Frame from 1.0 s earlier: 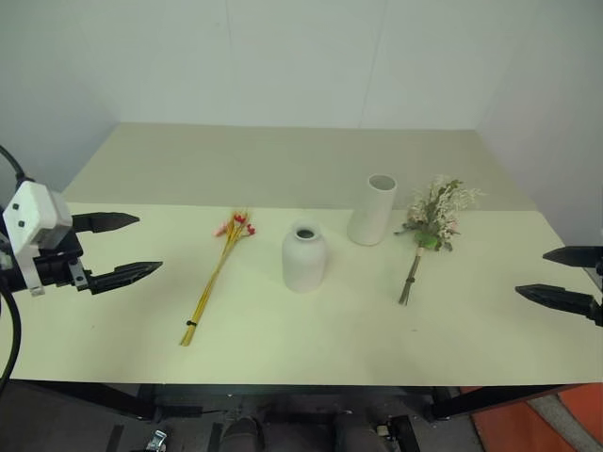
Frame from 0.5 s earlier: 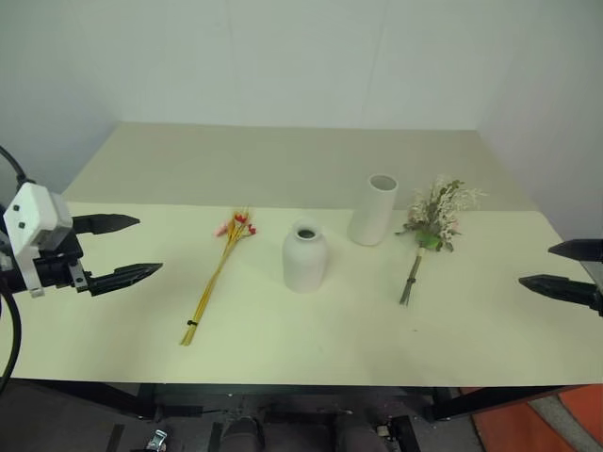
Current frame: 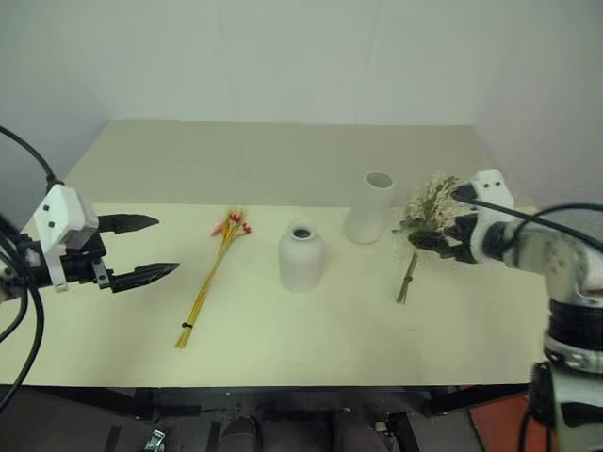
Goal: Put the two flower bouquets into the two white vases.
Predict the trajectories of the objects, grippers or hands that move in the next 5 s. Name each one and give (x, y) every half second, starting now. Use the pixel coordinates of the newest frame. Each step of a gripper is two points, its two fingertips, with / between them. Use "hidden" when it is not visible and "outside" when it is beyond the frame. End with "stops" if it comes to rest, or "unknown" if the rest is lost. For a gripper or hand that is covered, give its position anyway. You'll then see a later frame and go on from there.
white and pink rose bouquet: (428, 226) (428, 226) (425, 224) (429, 177) (429, 85) (422, 57) (411, 65) (398, 76) (394, 92) (390, 108) (391, 116)
yellow wheat bouquet with red flowers: (213, 270) (213, 270) (211, 271) (203, 273) (200, 275) (198, 275) (198, 275) (200, 274) (205, 272) (211, 270) (214, 268)
left gripper: (159, 221)/(180, 265) (161, 230)/(182, 271) (160, 233)/(182, 274) (157, 235)/(179, 276) (155, 234)/(177, 276) (155, 233)/(178, 275) (157, 233)/(180, 276) (159, 239)/(183, 276) (164, 253)/(189, 278) (169, 268)/(196, 279) (183, 270)/(205, 276)
right gripper: (433, 222)/(408, 237) (426, 229)/(404, 241) (414, 237)/(401, 242) (425, 195)/(416, 198) (419, 105)/(411, 106) (405, 85)/(397, 84) (394, 97)/(385, 96) (393, 110)/(381, 111) (413, 137)/(390, 144) (432, 163)/(399, 176) (453, 190)/(419, 214)

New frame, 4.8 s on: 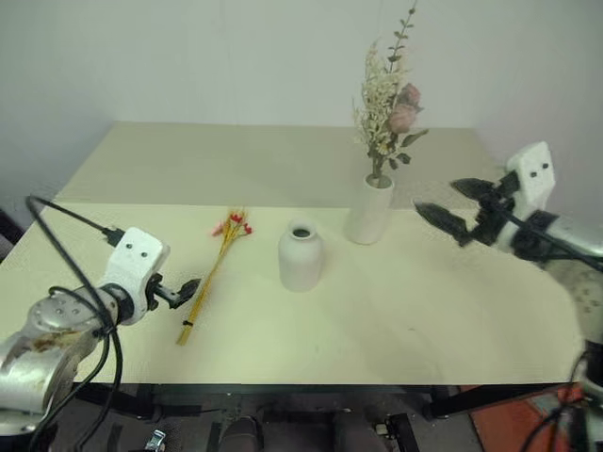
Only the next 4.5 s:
white and pink rose bouquet: (389, 116) (393, 117) (398, 118) (406, 118) (406, 119) (406, 120) (406, 120) (406, 120) (402, 120) (399, 120)
yellow wheat bouquet with red flowers: (214, 268) (213, 267) (214, 258) (200, 127) (259, 98) (303, 86) (323, 108) (334, 154) (326, 174) (320, 171)
left gripper: (175, 271)/(201, 279) (194, 268)/(211, 272) (209, 257)/(219, 259) (205, 151)/(210, 153) (265, 111)/(270, 114) (308, 103)/(313, 105) (324, 137)/(330, 139) (329, 161)/(338, 172) (255, 175)/(271, 207) (167, 196)/(185, 241)
right gripper: (449, 184)/(414, 204) (458, 200)/(427, 227) (466, 217)/(437, 248) (474, 235)/(447, 267) (490, 244)/(458, 275) (500, 249)/(464, 279) (502, 248)/(464, 278) (500, 247)/(463, 277) (507, 250)/(470, 279) (539, 237)/(504, 270)

